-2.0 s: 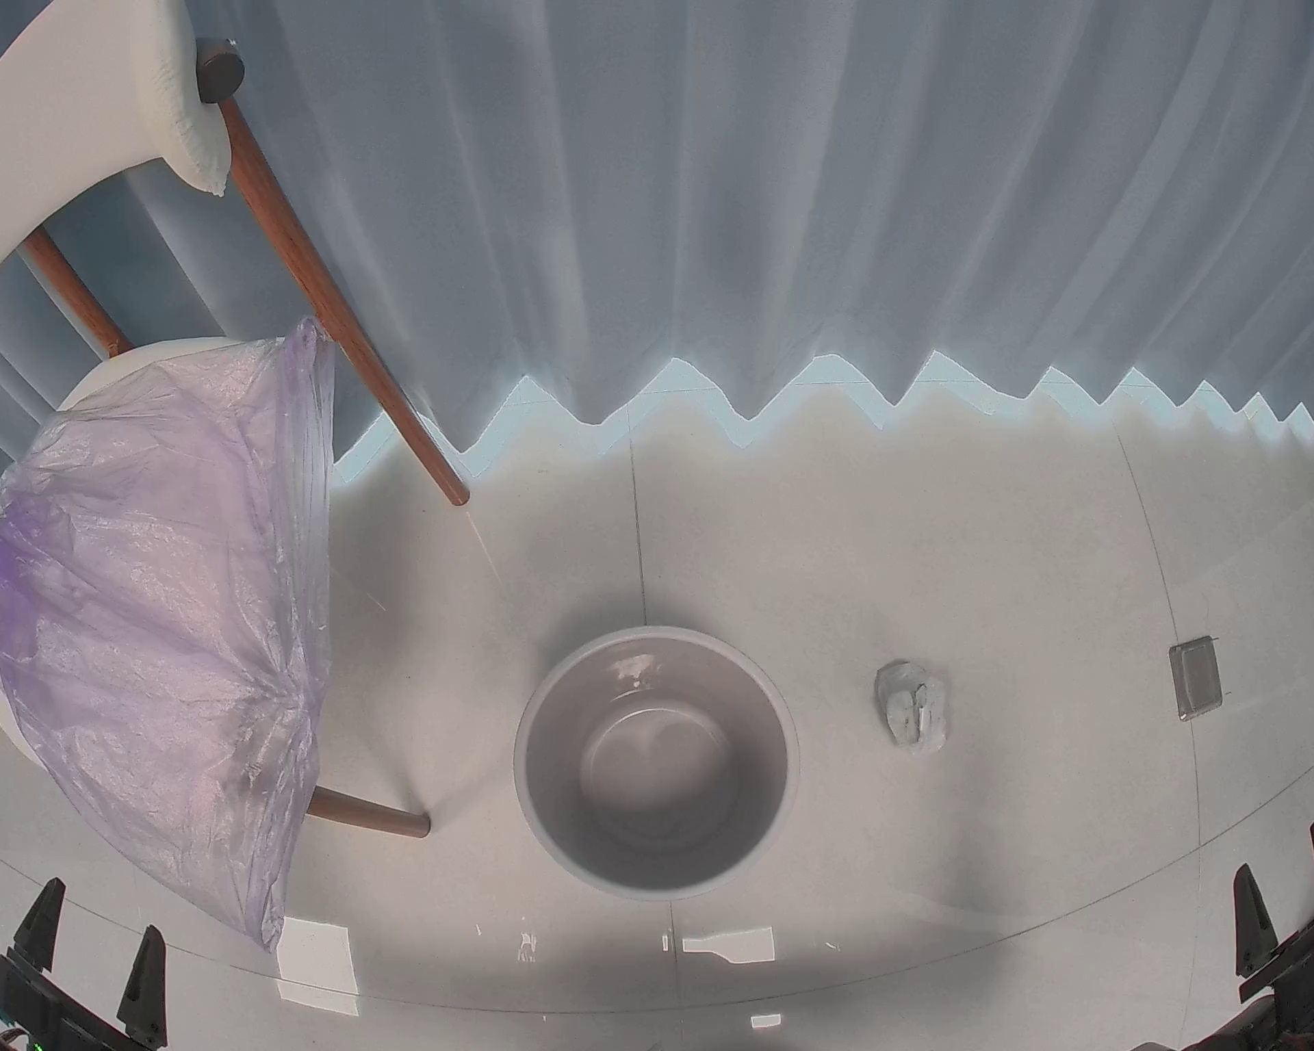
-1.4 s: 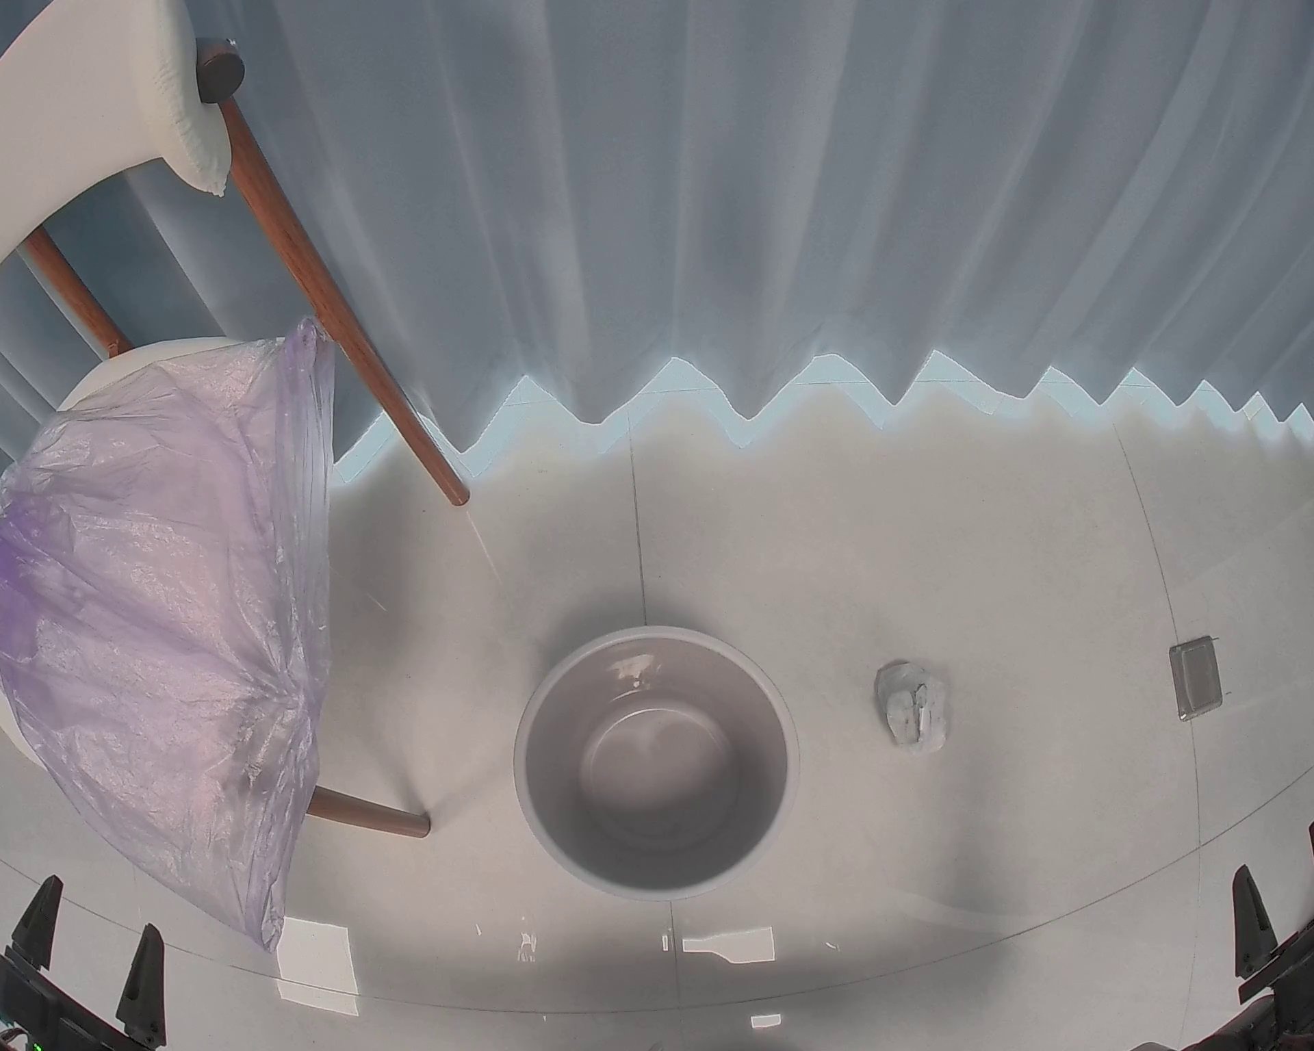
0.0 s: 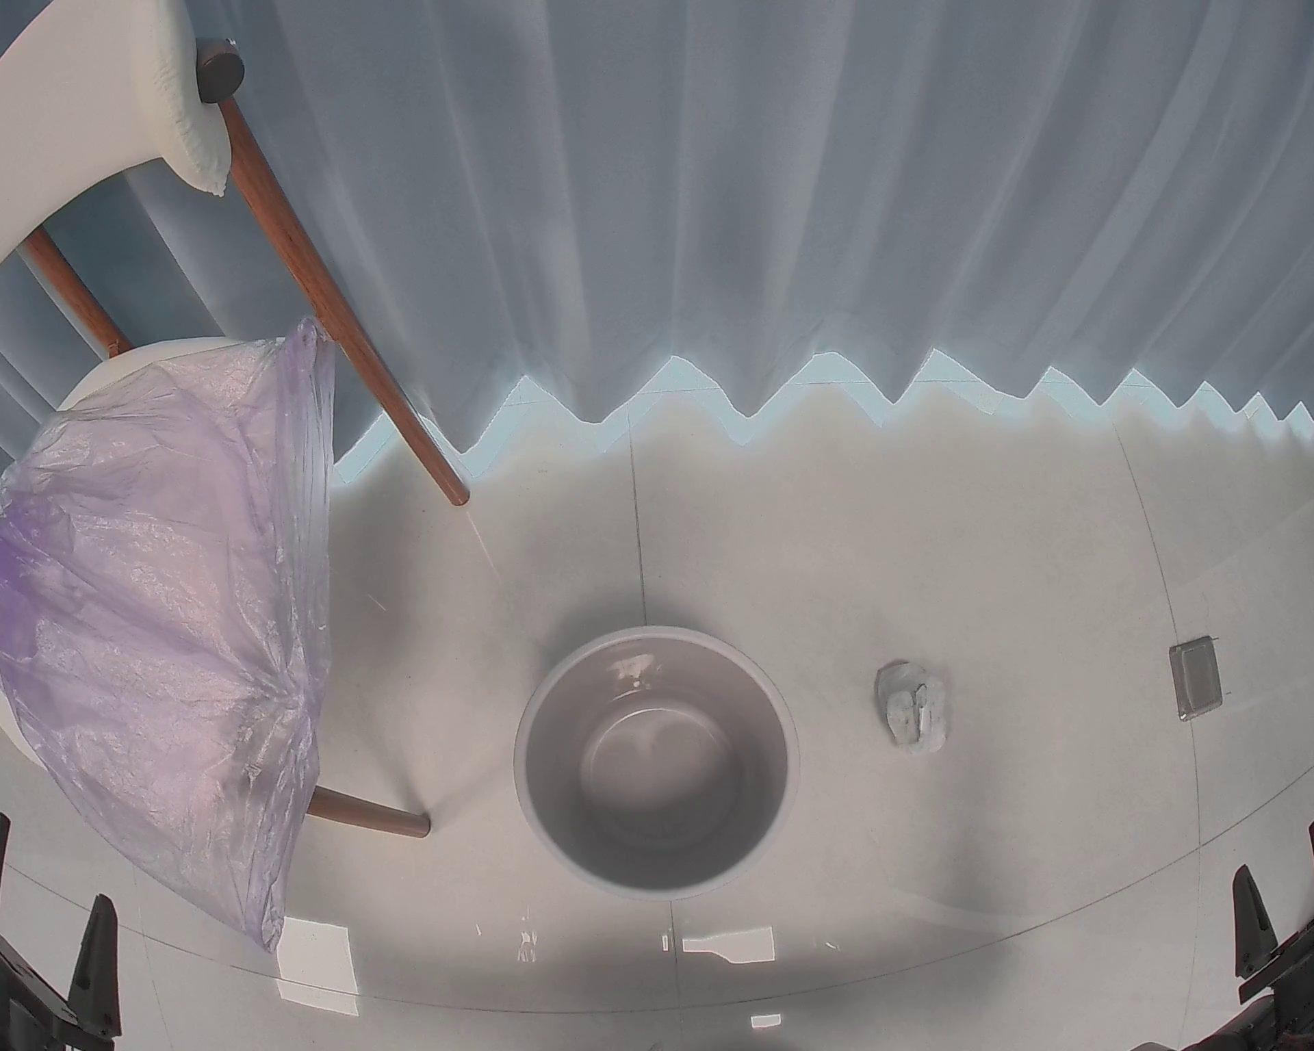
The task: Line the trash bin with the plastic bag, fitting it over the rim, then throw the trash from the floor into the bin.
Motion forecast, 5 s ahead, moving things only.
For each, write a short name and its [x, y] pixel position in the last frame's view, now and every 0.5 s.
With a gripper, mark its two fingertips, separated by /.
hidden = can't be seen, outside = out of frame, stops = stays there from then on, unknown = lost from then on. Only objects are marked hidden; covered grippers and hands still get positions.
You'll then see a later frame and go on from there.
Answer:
robot's left gripper: [6, 819]/[105, 900] [61, 769]/[164, 909] [81, 607]/[179, 788] [178, 539]/[276, 708] [215, 451]/[330, 578] [253, 478]/[380, 583] [254, 490]/[374, 586] [276, 472]/[383, 570] [259, 494]/[362, 588] [279, 538]/[291, 547] [275, 538]/[282, 541]

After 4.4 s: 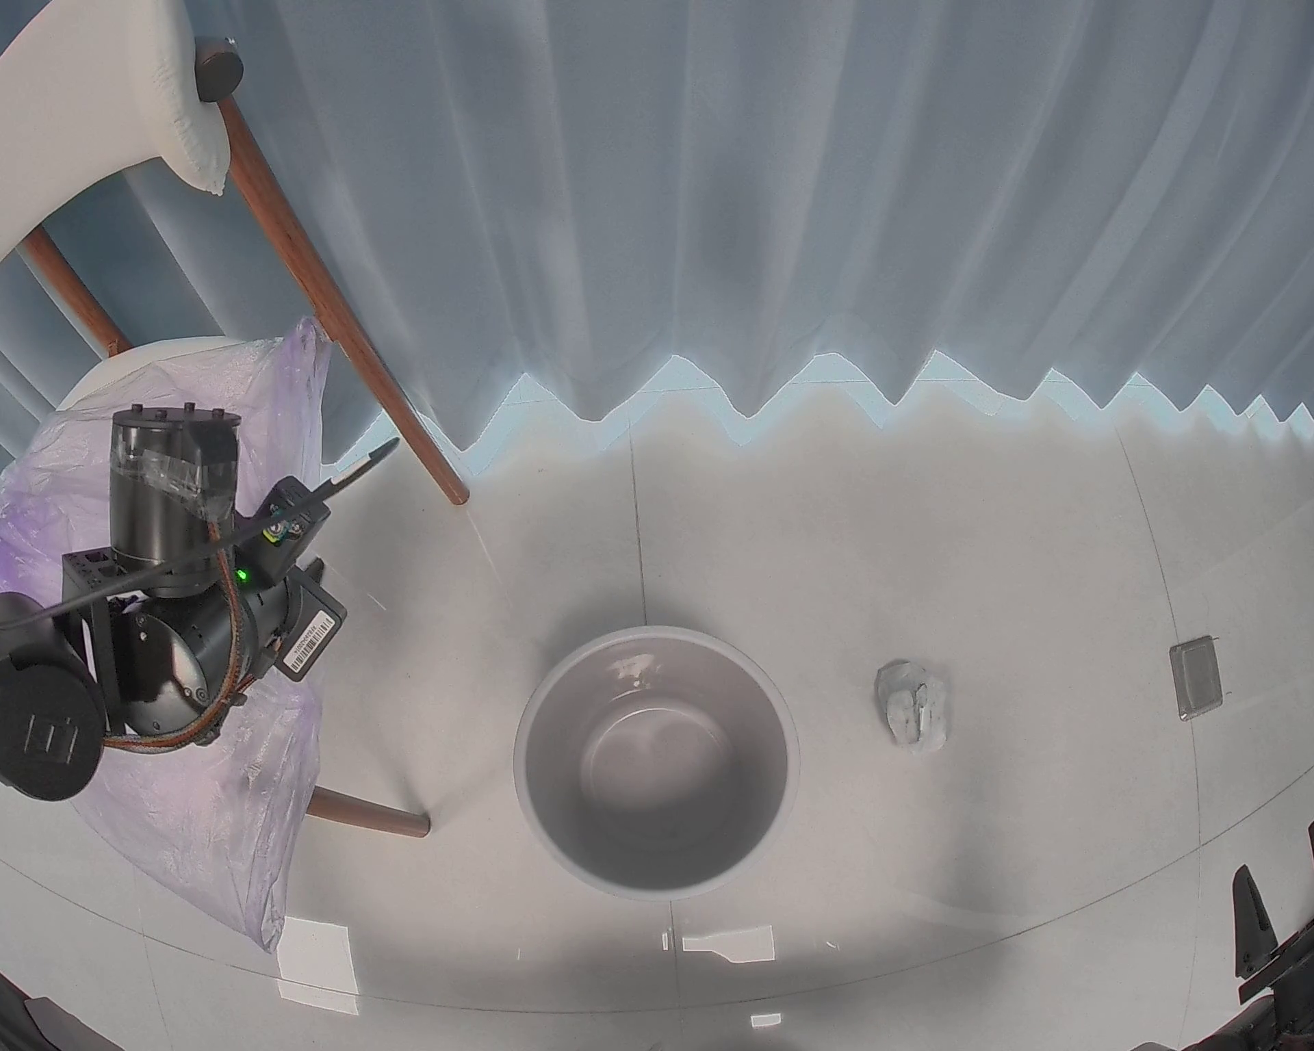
purple plastic bag: [177, 606] [192, 612] [207, 618] [222, 624] [349, 584] [457, 585] [550, 612] [644, 640] [679, 673] [674, 711] [669, 749]
robot's left gripper: [276, 531]/[314, 566] [272, 532]/[278, 535] [280, 601]/[287, 604] [294, 400]/[299, 398] [485, 412]/[491, 411] [666, 430]/[674, 428] [773, 504]/[783, 504] [780, 575]/[790, 576] [608, 703]/[615, 706] [570, 813]/[576, 818] [544, 884]/[550, 890]

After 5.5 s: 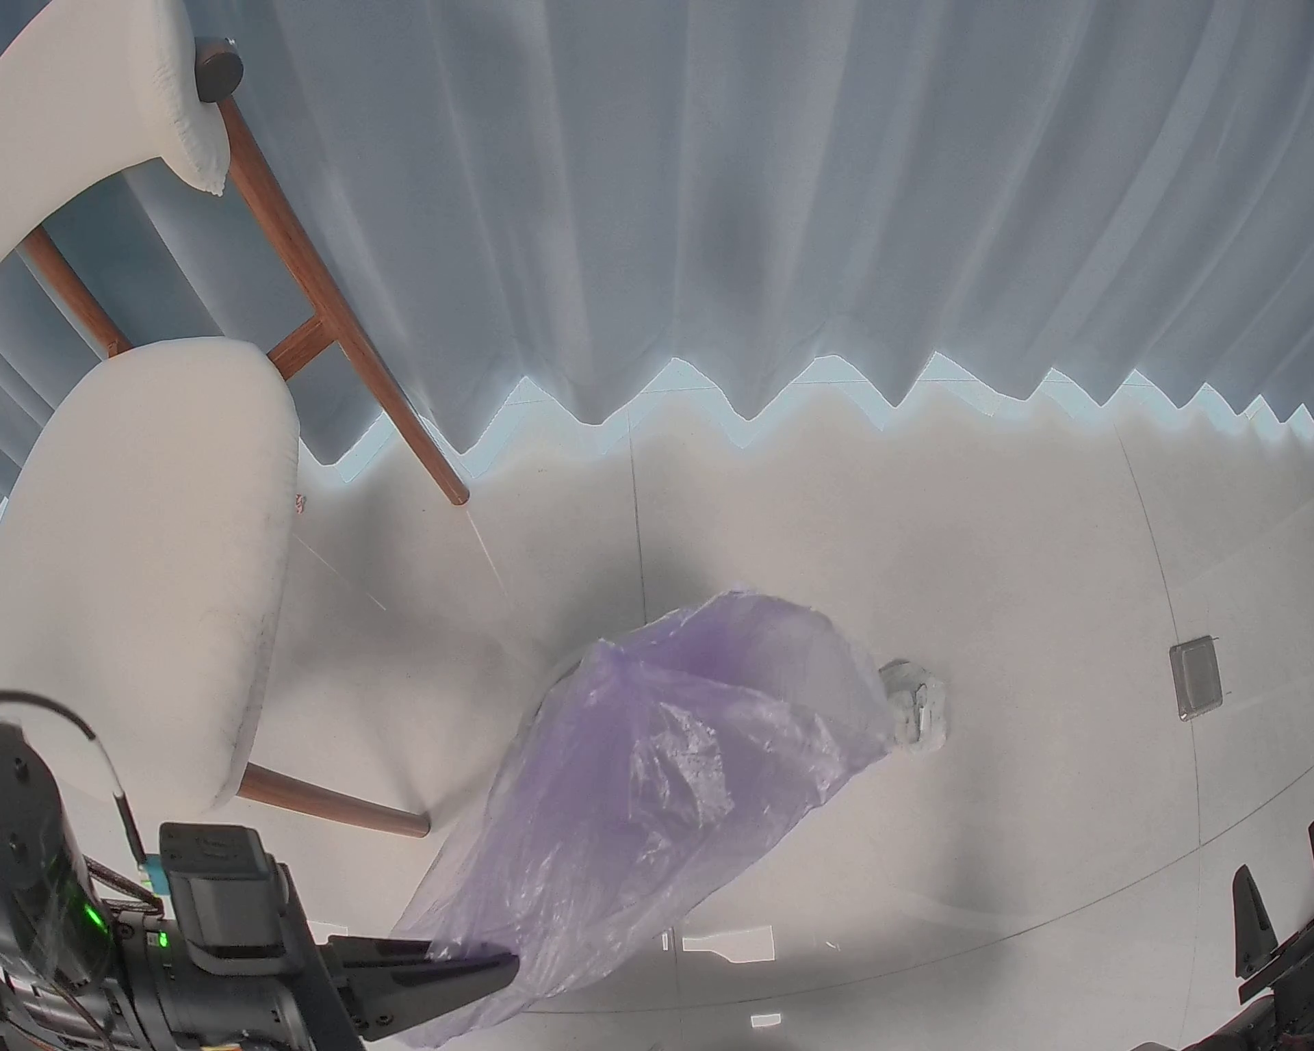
purple plastic bag: [645, 801] [599, 870] [610, 816] [620, 761] [630, 706] [621, 706] [612, 706] [612, 692] [612, 686] [590, 694] [564, 704]
robot's left gripper: [510, 961]/[515, 968] [490, 964]/[495, 971] [626, 669]/[633, 674] [689, 553]/[695, 558] [690, 563]/[697, 568] [657, 556]/[663, 560] [640, 556]/[647, 560] [646, 529]/[652, 533] [649, 520]/[656, 524] [658, 525]/[664, 529] [664, 510]/[670, 514]
robot's right gripper: [1243, 873]/[1311, 832] [1243, 873]/[1311, 832] [1243, 873]/[1311, 832] [1238, 878]/[1309, 832] [1275, 838]/outside [1222, 757]/[1261, 754] [1083, 726]/[1143, 723] [978, 704]/[1030, 697] [909, 636]/[914, 636] [785, 638]/[791, 637] [642, 618]/[648, 617]

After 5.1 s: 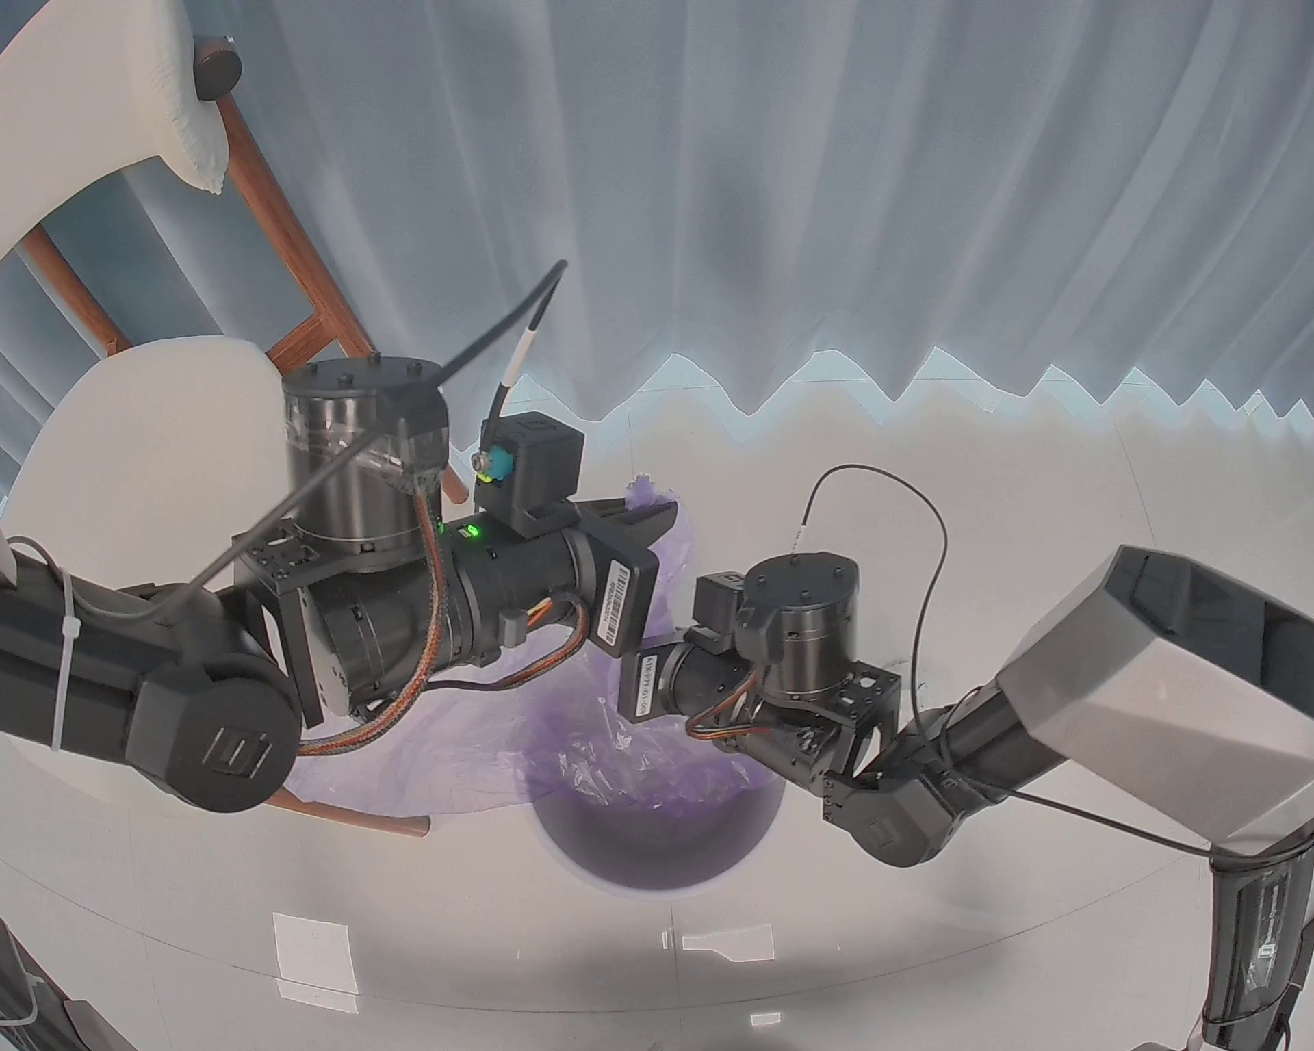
purple plastic bag: [558, 706] [548, 722] [572, 730] [599, 749] [608, 772] [608, 809] [608, 817] [614, 825] stops
robot's left gripper: [664, 510]/[671, 513] [661, 520]/[667, 523] [681, 542]/[688, 546] [750, 611]/[757, 615] [754, 672]/[760, 675] [722, 843]/[726, 850] [723, 852]/[726, 858] [741, 852]/[744, 858] [749, 858]/[753, 864] [741, 851]/[745, 857] [738, 852]/[742, 858]
robot's right gripper: [620, 628]/[626, 627] [640, 619]/[646, 619] [815, 697]/[820, 696] [872, 745]/[877, 743] [896, 763]/[901, 762] [922, 761]/[926, 761] [835, 783]/[901, 797] [809, 686]/[892, 723] [794, 716]/[883, 736] [773, 761]/[866, 771] [742, 796]/[837, 799]

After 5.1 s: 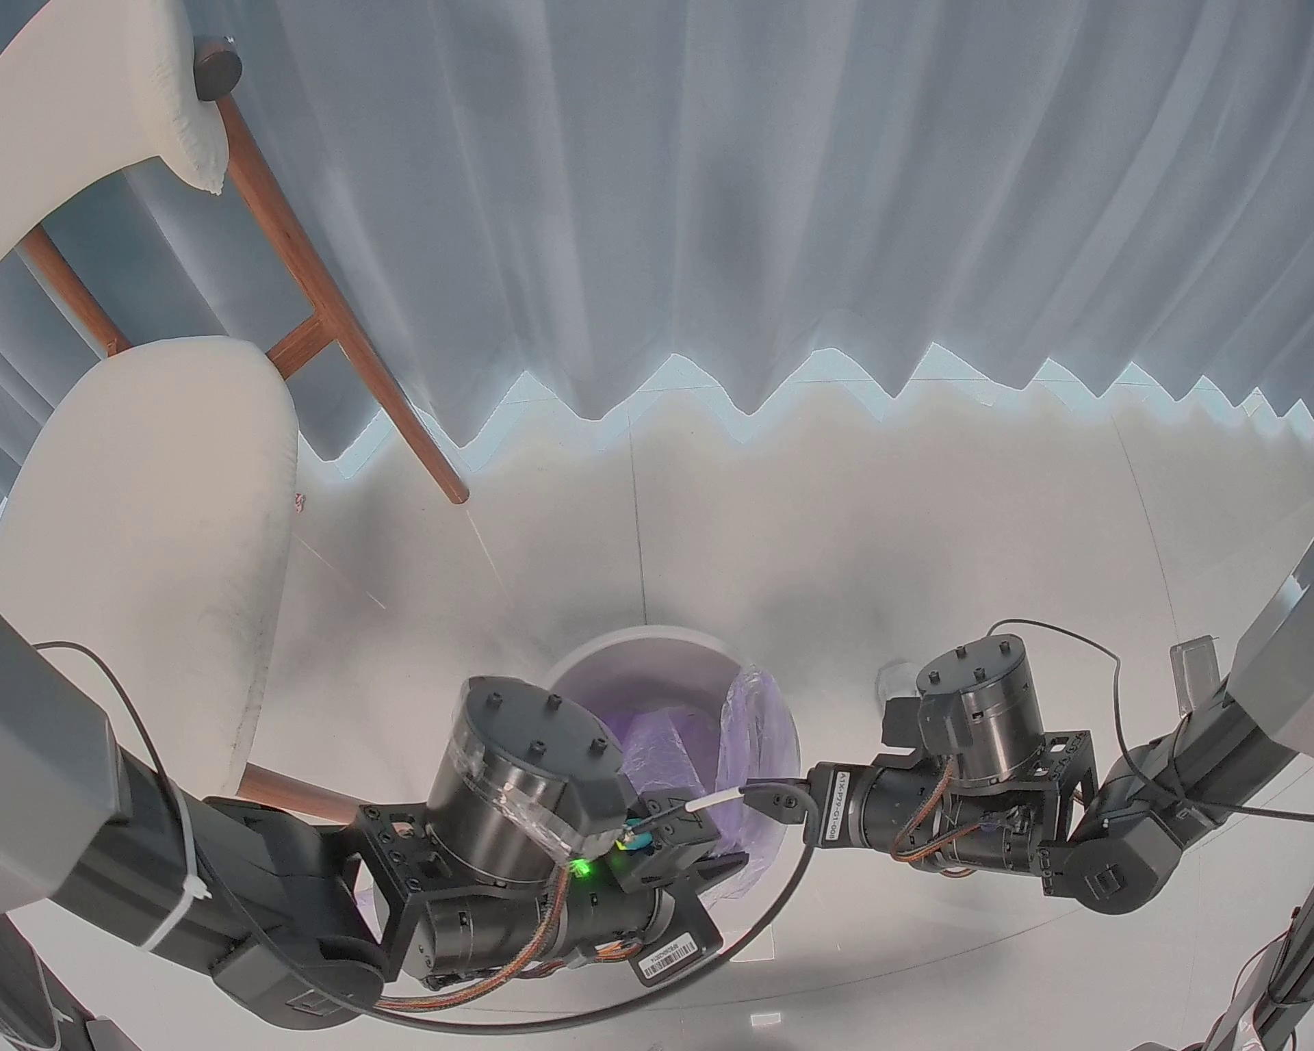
purple plastic bag: [612, 827] [613, 823] [622, 817] [631, 809] [633, 809] [634, 809] [636, 809] [641, 807] [651, 790] [669, 762] [686, 736]
robot's left gripper: [737, 854]/[741, 860] [735, 858]/[741, 866] [657, 782]/[761, 893] [511, 794]/[612, 900] [445, 768]/[531, 858] [416, 845]/[488, 953] [408, 818]/[480, 918] [422, 795]/[494, 892] [485, 823]/[493, 834] [530, 797]/[535, 800] [611, 744]/[617, 744]
robot's right gripper: [741, 791]/[834, 795] [772, 755]/[777, 756] [790, 757]/[795, 758] [800, 748]/[805, 748] [803, 740]/[808, 740] [803, 723]/[808, 723] [804, 719]/[808, 720] [802, 718]/[807, 718] [801, 707]/[806, 708] [819, 648]/[824, 649] [816, 606]/[821, 606]

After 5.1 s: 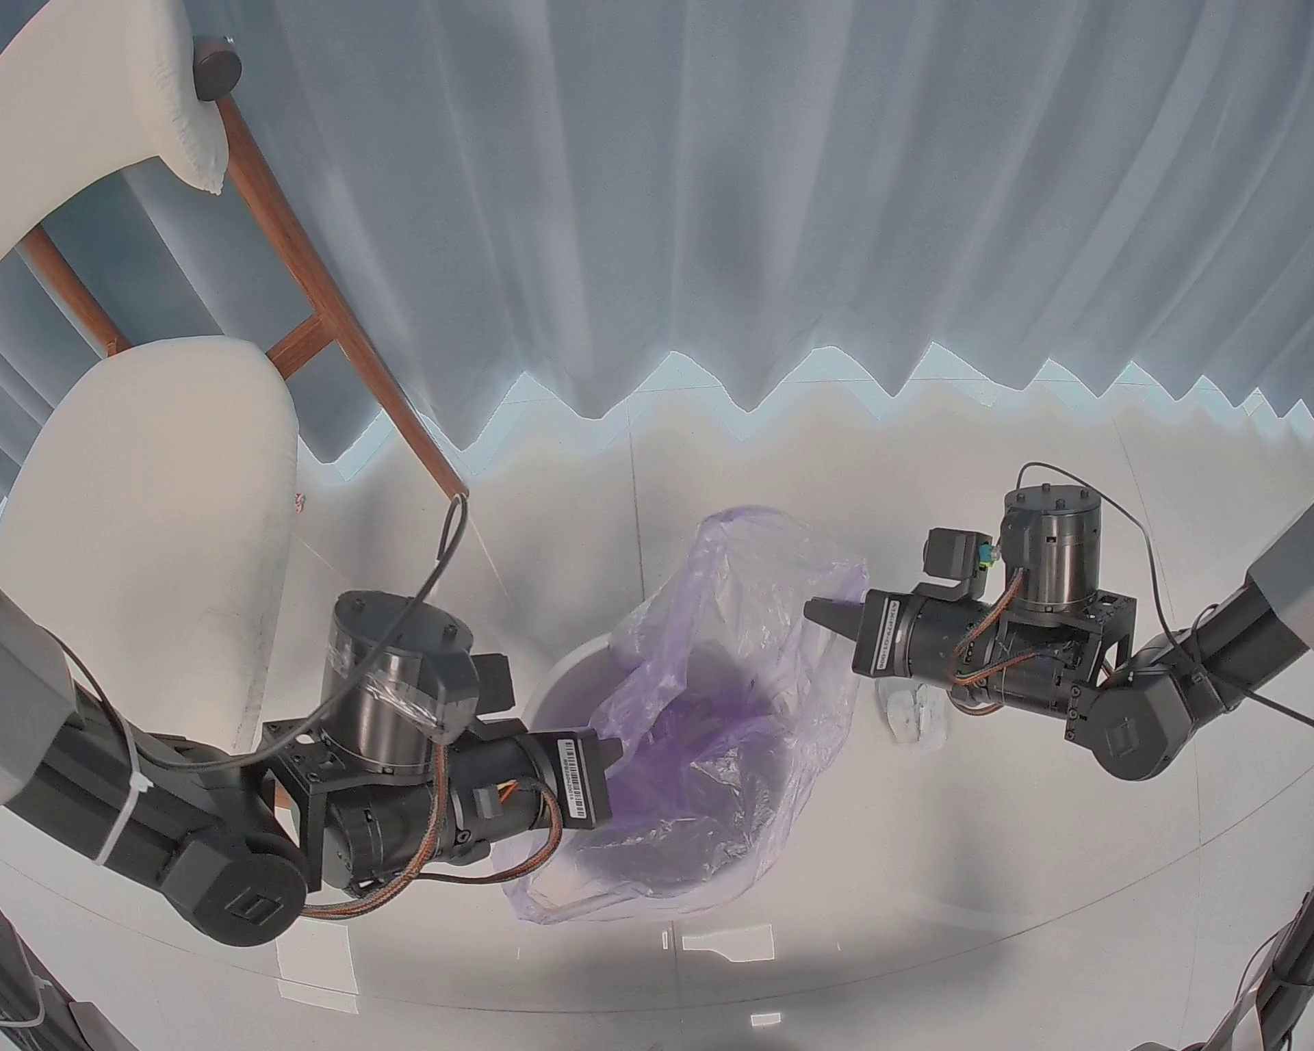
purple plastic bag: [690, 731] [688, 760] [696, 770] [717, 813] [727, 813] [719, 803] [706, 790] [696, 780] [685, 750] [671, 729] [663, 723]
robot's left gripper: [614, 750]/[619, 749] [623, 779]/[629, 778] [645, 796]/[651, 796] [653, 864]/[659, 864] [668, 869]/[674, 870] [650, 824]/[655, 824] [619, 750]/[624, 750] [595, 698]/[600, 697] [549, 670]/[554, 669] [503, 662]/[508, 661] [490, 675]/[494, 672]
robot's right gripper: [812, 614]/[817, 615] [797, 648]/[801, 648] [813, 699]/[817, 699] [854, 745]/[858, 745] [841, 759]/[904, 760] [888, 726]/[941, 743] [804, 770]/[869, 765] [796, 693]/[865, 696] [767, 592]/[838, 602] [734, 579]/[807, 585] [725, 576]/[798, 583]

